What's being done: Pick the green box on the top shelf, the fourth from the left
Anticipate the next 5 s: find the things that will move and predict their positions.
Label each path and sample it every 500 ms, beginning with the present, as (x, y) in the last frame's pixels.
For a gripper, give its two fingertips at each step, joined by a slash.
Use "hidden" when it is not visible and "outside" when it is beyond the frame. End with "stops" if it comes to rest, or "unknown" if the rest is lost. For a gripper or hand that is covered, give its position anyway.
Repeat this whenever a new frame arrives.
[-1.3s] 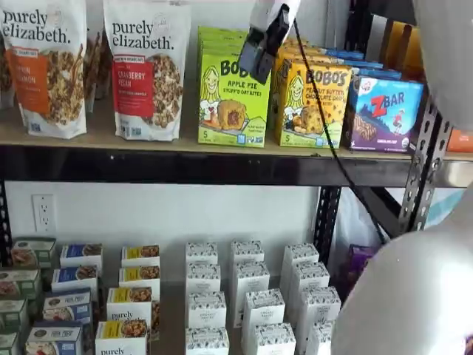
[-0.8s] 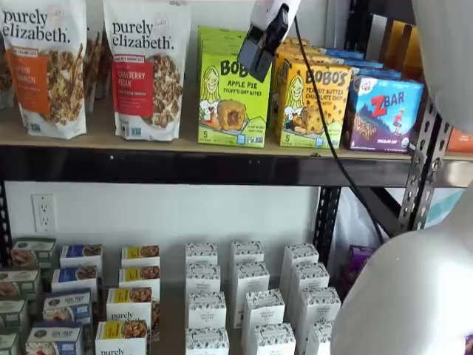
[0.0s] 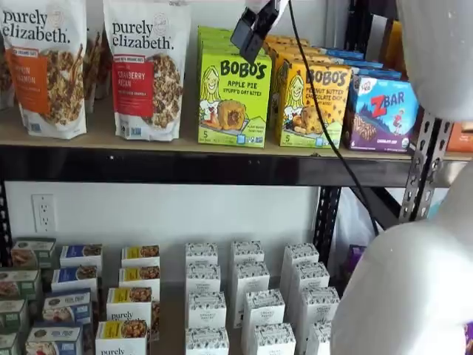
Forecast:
robot gripper with black fingers: (248, 59)/(236, 44) (248, 60)/(237, 43) (249, 63)/(239, 46) (251, 69)/(241, 51) (250, 78)/(242, 56) (250, 84)/(242, 61) (250, 89)/(242, 65) (250, 93)/(242, 69) (250, 94)/(242, 70) stops

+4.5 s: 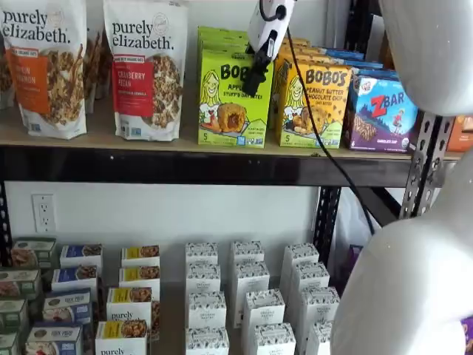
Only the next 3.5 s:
green Bobo's apple pie box: (234, 98) (234, 98) (235, 98) (235, 96) (235, 94) (238, 92) (242, 93) (250, 96)
robot gripper with black fingers: (249, 93)/(243, 71) (248, 92)/(243, 73) (248, 92)/(244, 74) (247, 91)/(244, 73) (247, 88)/(244, 70) (250, 86)/(246, 68) (254, 86)/(250, 68) (262, 88)/(257, 70)

